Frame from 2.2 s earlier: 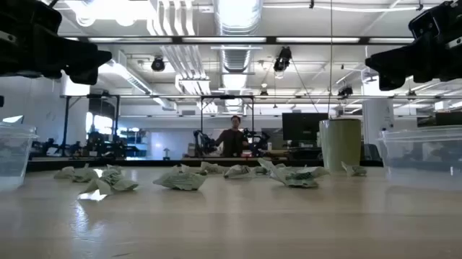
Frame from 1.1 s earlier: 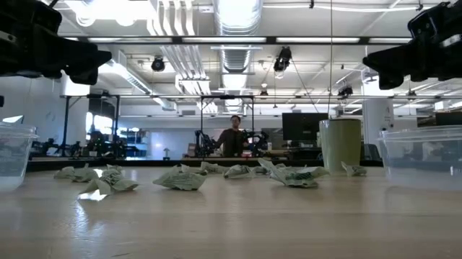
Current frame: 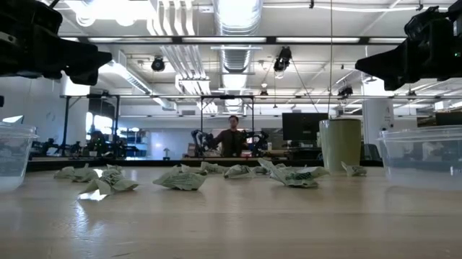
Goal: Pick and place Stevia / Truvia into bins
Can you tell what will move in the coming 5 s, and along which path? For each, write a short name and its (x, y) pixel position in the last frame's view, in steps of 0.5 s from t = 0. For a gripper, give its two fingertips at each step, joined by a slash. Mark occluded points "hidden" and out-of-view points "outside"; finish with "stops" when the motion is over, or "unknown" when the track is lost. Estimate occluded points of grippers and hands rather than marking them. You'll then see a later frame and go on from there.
robot's left gripper: (110, 67)/(98, 62) (110, 67)/(98, 62) (110, 67)/(99, 63) (111, 57)/(100, 52) (115, 46)/(106, 40) outside outside outside (188, 52)/(190, 53) (157, 87)/(155, 90) (133, 118)/(130, 122)
robot's right gripper: (356, 66)/(355, 67) (356, 66)/(355, 67) (356, 66)/(355, 66) (356, 64)/(355, 67) (357, 53)/(355, 56) (373, 0)/(370, 4) outside (328, 2)/(326, 4) (319, 30)/(318, 32) (316, 58)/(314, 60) (311, 66)/(310, 68)

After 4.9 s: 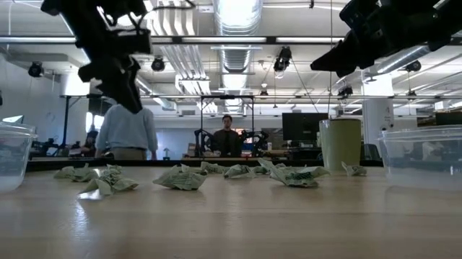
crumpled green sweetener packet: (113, 170) (113, 170) (113, 170) (116, 170) (115, 170) (116, 170) (122, 170) (134, 169) (143, 169) stops
robot's left gripper: (139, 109)/(136, 113) (123, 148)/(118, 151) (117, 163)/(107, 166) (119, 162)/(107, 165) (120, 155)/(114, 158) (109, 158)/(102, 161) (113, 170)/(108, 173) (133, 167)/(129, 169) (137, 161)/(135, 162) (141, 168)/(139, 169) (140, 170)/(139, 171)

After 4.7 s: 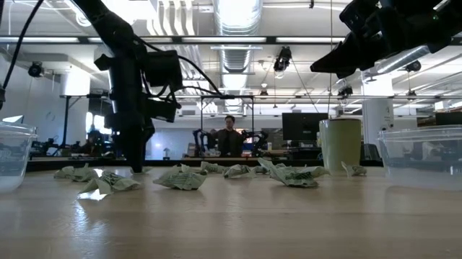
crumpled green sweetener packet: (142, 170) (142, 169) (139, 145) (103, 88) (45, 82) hidden hidden hidden hidden hidden hidden
robot's left gripper: (140, 170)/(137, 172) (140, 169)/(140, 169) (137, 143)/(137, 143) (107, 79)/(106, 79) (38, 84)/(38, 84) outside outside (37, 91)/(24, 81) (114, 71)/(108, 69) (131, 65)/(129, 66) (132, 63)/(130, 65)
robot's right gripper: (312, 69)/(310, 70) (312, 69)/(310, 70) (312, 68)/(310, 69) (311, 66)/(310, 68) (310, 62)/(308, 64) (308, 58)/(307, 60) (307, 56)/(306, 58) (317, 39)/(314, 42) (343, 84)/(339, 86) (359, 131)/(356, 131) (360, 159)/(357, 159)

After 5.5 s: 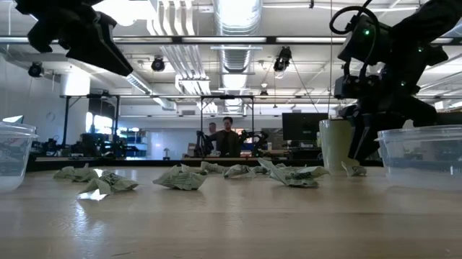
crumpled green sweetener packet: (354, 170) (353, 170) (354, 168) (354, 167) (352, 159) (363, 130) (383, 118) (398, 139) (412, 161) (421, 173) (422, 173)
robot's left gripper: (131, 69)/(129, 72) (130, 73)/(128, 76) (131, 73)/(129, 76) (131, 73)/(129, 76) (131, 73)/(129, 76) (131, 73)/(129, 76) (132, 71)/(131, 74) (133, 71)/(131, 73) (133, 71)/(131, 73) (117, 96)/(114, 97) (85, 119)/(81, 121)
robot's right gripper: (357, 160)/(351, 159) (358, 178)/(351, 175) (352, 167)/(349, 166) (350, 166)/(350, 166) (348, 160)/(348, 160) (347, 127)/(347, 127) (400, 94)/(400, 94) (417, 112)/(417, 112) (415, 111)/(408, 114) (394, 75)/(384, 79) (356, 61)/(351, 62)

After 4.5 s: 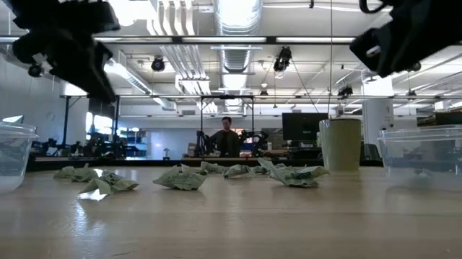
robot's left gripper: (113, 100)/(109, 101) (85, 120)/(82, 122) (85, 140)/(80, 141) (79, 157)/(74, 159) (83, 161)/(78, 164) (101, 154)/(96, 156) (97, 155)/(90, 157) (91, 167)/(83, 171) (92, 168)/(87, 170) (94, 170)/(92, 171) (99, 168)/(89, 173)
robot's right gripper: (390, 71)/(380, 75) (357, 61)/(351, 62) (357, 61)/(351, 62) (357, 61)/(351, 62) (356, 61)/(351, 62) (357, 63)/(352, 64) stops

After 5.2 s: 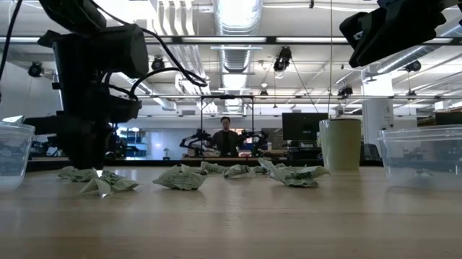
crumpled green sweetener packet: (75, 173) (75, 173) (75, 173) (75, 173) (75, 173) (75, 173) (76, 172) (77, 172) (89, 163) (97, 125) (87, 103)
robot's left gripper: (97, 172)/(87, 177) (91, 175)/(84, 178) (91, 173)/(89, 174) (110, 168)/(106, 170) (74, 157)/(70, 157) (72, 163)/(67, 164) (70, 173)/(62, 176) (72, 173)/(69, 174) (83, 166)/(82, 166) (91, 131)/(90, 131) (68, 101)/(67, 100)

